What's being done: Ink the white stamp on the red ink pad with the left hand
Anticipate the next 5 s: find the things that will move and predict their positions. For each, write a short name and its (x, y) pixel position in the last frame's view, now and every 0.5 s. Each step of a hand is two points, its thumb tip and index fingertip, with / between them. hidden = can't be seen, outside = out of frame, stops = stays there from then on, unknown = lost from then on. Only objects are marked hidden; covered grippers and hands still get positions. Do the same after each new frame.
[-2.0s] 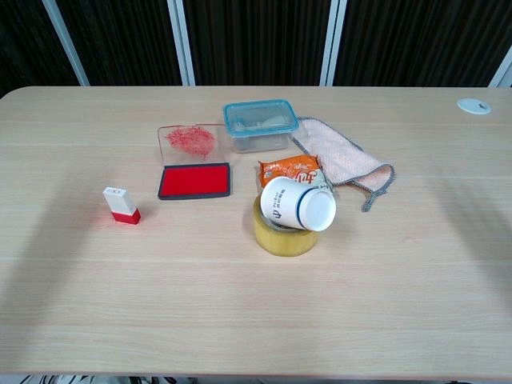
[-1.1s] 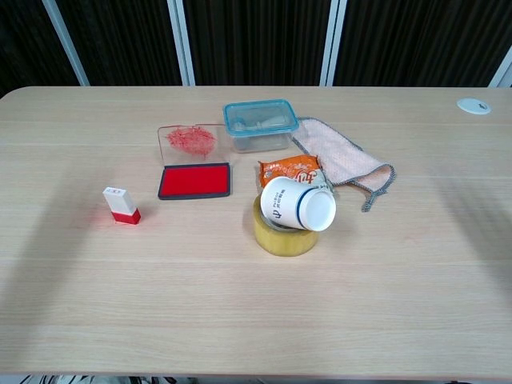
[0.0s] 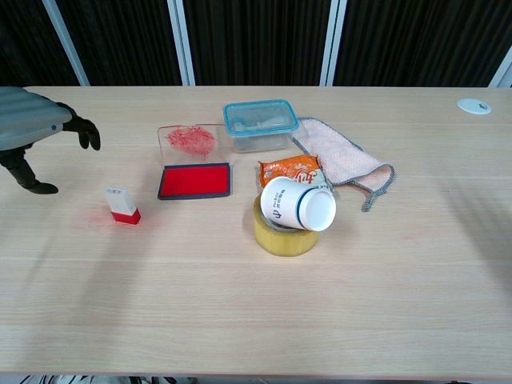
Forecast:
white stamp with red base: (122, 206) (122, 206) (122, 206) (122, 206) (122, 206) (120, 206) (122, 190) (144, 168) (177, 162) (191, 164) (193, 166)
left robot hand: (57, 190)/(97, 149) (91, 204)/(122, 174) (109, 210)/(131, 188) (113, 211)/(130, 195) (113, 211)/(128, 196) (115, 209)/(127, 197) (120, 191)/(129, 181) (143, 169)/(150, 158) (176, 164)/(183, 152) (190, 166)/(197, 154) (192, 168)/(199, 156)

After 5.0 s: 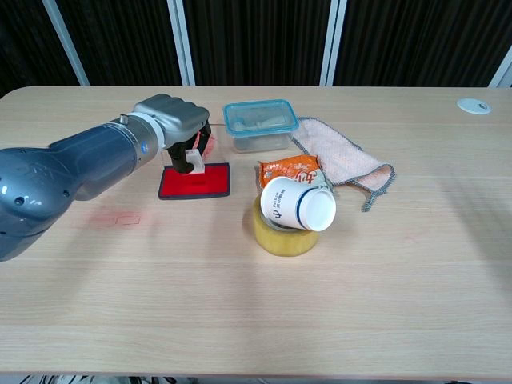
white stamp with red base: (193, 166) (189, 172) (189, 172) (186, 169) (183, 170) (181, 170) (173, 161) (143, 162) (110, 186) (120, 201) (124, 207)
left robot hand: (192, 168)/(199, 156) (189, 174)/(196, 162) (190, 174)/(197, 162) (187, 171)/(193, 159) (184, 173)/(190, 161) (183, 173)/(189, 161) (174, 163)/(179, 151) (143, 163)/(149, 151) (111, 188)/(117, 176) (120, 202)/(126, 190) (123, 209)/(131, 197)

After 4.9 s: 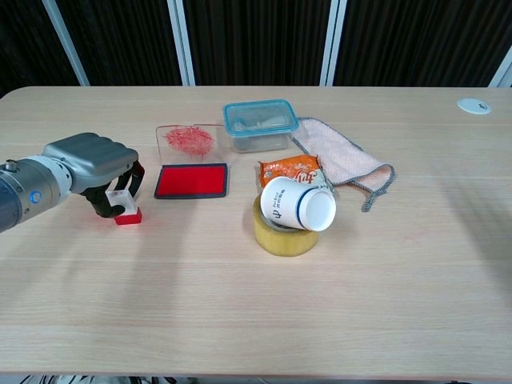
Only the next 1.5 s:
left robot hand: (124, 209)/(130, 197) (120, 212)/(132, 197) (101, 204)/(132, 159) (58, 177)/(96, 107)

